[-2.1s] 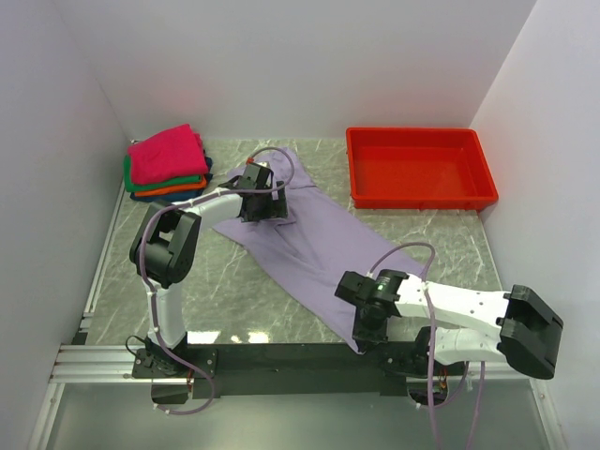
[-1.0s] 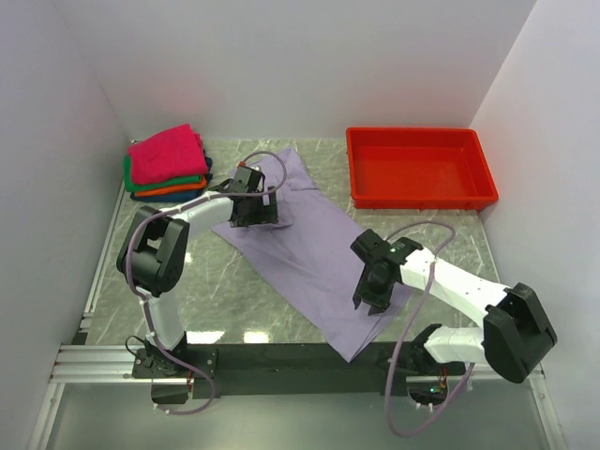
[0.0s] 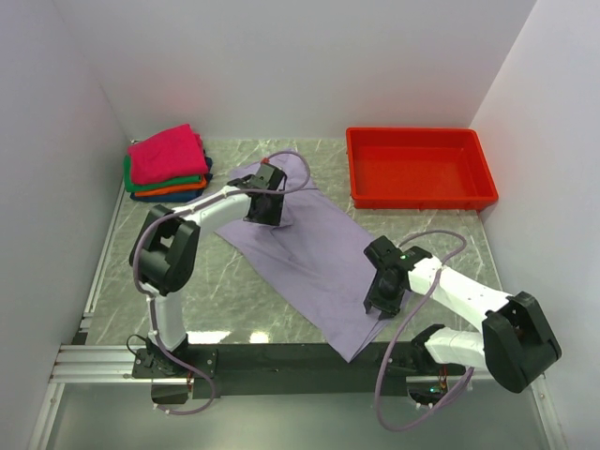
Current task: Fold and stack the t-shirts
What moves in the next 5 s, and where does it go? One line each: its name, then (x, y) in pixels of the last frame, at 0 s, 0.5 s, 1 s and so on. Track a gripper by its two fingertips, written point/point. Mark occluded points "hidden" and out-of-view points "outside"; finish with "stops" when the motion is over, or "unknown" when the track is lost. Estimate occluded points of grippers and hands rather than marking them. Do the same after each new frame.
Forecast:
robot's left gripper: (258, 222)/(274, 224) (264, 226)/(285, 231) (275, 224)/(294, 230) (279, 222)/(293, 227) (284, 223)/(291, 225) (287, 224)/(289, 225) (288, 224)/(288, 224) stops
robot's right gripper: (368, 311)/(379, 316) (370, 312)/(380, 317) (371, 312)/(381, 317) (373, 316)/(384, 322) (378, 320)/(388, 326) (377, 316)/(388, 322) (374, 313)/(384, 319) (378, 314)/(378, 314) (381, 313)/(381, 313) (377, 323)/(377, 323) (375, 328)/(375, 328)

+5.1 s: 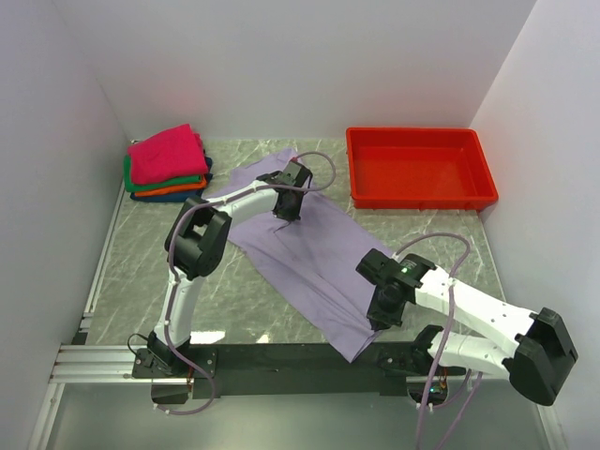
robot's left gripper: (291, 221)/(291, 221) (278, 216)/(305, 222) (290, 239)/(315, 255) (335, 302)/(352, 329) (346, 328)/(361, 357) (344, 329)/(358, 355) (346, 335)/(357, 355) (345, 341)/(353, 355) (342, 353)/(344, 357) (336, 352)/(346, 373) (317, 290)/(343, 309)
robot's right gripper: (375, 328)/(375, 328) (375, 329)/(375, 329) (376, 326)/(376, 326) (375, 317)/(375, 317) (377, 317)/(377, 317) (378, 319)/(378, 319) (378, 320)/(378, 320) (379, 320)/(379, 320) (379, 321)/(379, 321) (382, 322)/(382, 322) (373, 306)/(389, 311)

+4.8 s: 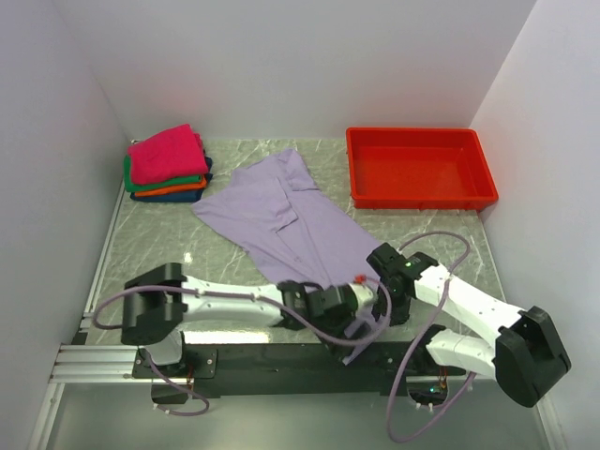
lavender t-shirt: (308, 250) (308, 250) (308, 250) (306, 260) stops
robot's left gripper: (329, 327)/(349, 353) (278, 237)/(308, 240) (260, 224)/(288, 222) (254, 222)/(281, 217) (255, 210)/(282, 205) (273, 169)/(298, 162) (287, 177)/(308, 168) (296, 178)/(305, 174) (299, 179)/(301, 178) (296, 162)/(296, 162) (296, 167)/(296, 166)
robot's right gripper: (378, 319)/(390, 323) (360, 295)/(375, 297) (311, 307)/(325, 304) (293, 333)/(305, 327) (294, 330)/(308, 324) (342, 274)/(358, 276) (366, 278)/(382, 280) (374, 277)/(390, 279) (390, 285)/(406, 290) (390, 295)/(405, 301) (400, 296)/(415, 305)

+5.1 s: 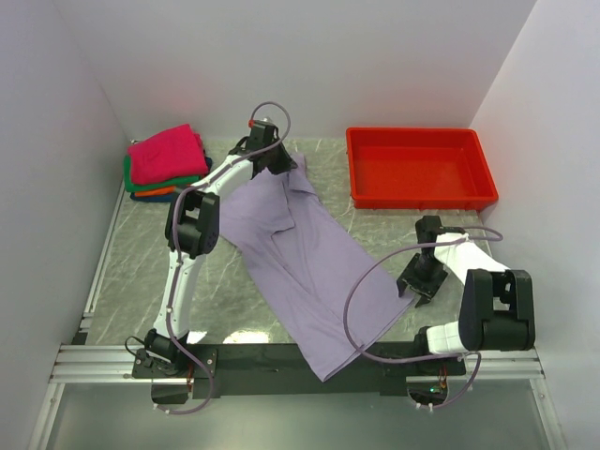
lavender t-shirt: (304, 262) (304, 262) (303, 262) (300, 263) (296, 264) (293, 265) (292, 267) stops
robot's left gripper: (297, 167)/(297, 167) (299, 168)/(299, 167) (295, 170)/(295, 170) (282, 170)/(283, 169) (268, 181)/(268, 181) (253, 183)/(253, 183) (245, 190)/(245, 190) (236, 188)/(236, 188) (235, 193)/(235, 193) (225, 206)/(240, 200) (222, 184)/(244, 173)
robot's right gripper: (402, 296)/(416, 305) (410, 296)/(413, 298) (404, 296)/(404, 296) (392, 293)/(392, 293) (380, 302)/(380, 302) (373, 310)/(373, 310) (364, 311)/(364, 311) (361, 321)/(361, 321) (359, 329)/(359, 329) (354, 340)/(364, 335) (335, 308)/(354, 303)

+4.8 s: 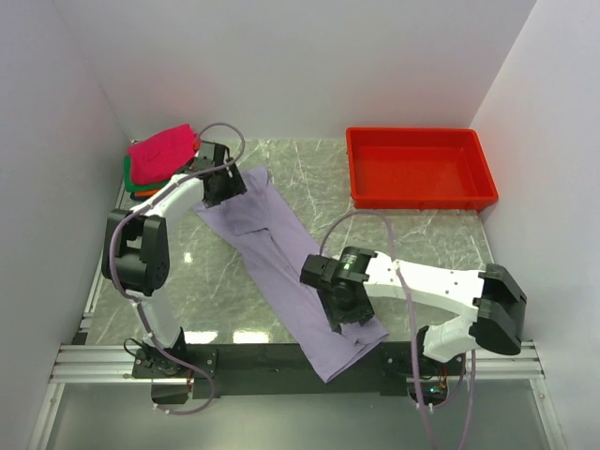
robot's left gripper: (221, 202)/(243, 192) (226, 183)/(243, 173) (225, 188)/(238, 181) (234, 198)/(248, 191) (251, 198)/(266, 192) (229, 187)/(243, 179) (235, 199)/(246, 193) (240, 196)/(240, 196) (225, 197)/(225, 197) (218, 197)/(218, 197) (211, 209)/(216, 207)
robot's right gripper: (341, 330)/(360, 323) (336, 303)/(353, 299) (331, 304)/(346, 300) (332, 305)/(347, 300) (336, 305)/(351, 300) stops

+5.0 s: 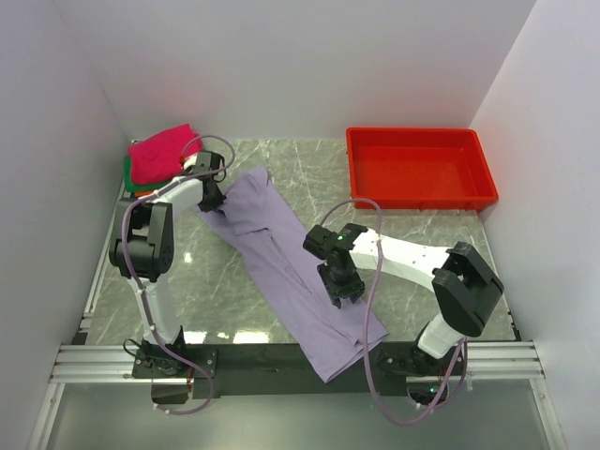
lavender t-shirt: (290, 270) (290, 270) (291, 270) (292, 269) (290, 260) (288, 251) (288, 251) (288, 251) (286, 243) (286, 238) (285, 234)
robot's left gripper: (213, 208)/(215, 207) (200, 207)/(220, 196) (205, 221)/(225, 211) (217, 202)/(236, 193) (237, 177)/(255, 169) (239, 170)/(262, 161) (243, 179)/(267, 171) (262, 191)/(286, 184) (265, 182)/(287, 175) (264, 174)/(285, 166) (249, 179)/(273, 171)
robot's right gripper: (340, 306)/(352, 301) (337, 301)/(349, 297) (333, 291)/(346, 288) (331, 296)/(343, 294) (320, 295)/(331, 293) (305, 274)/(317, 271) (302, 270)/(314, 268) (298, 271)/(310, 269) (295, 261)/(307, 260) (295, 246)/(306, 246) (301, 232)/(313, 231)

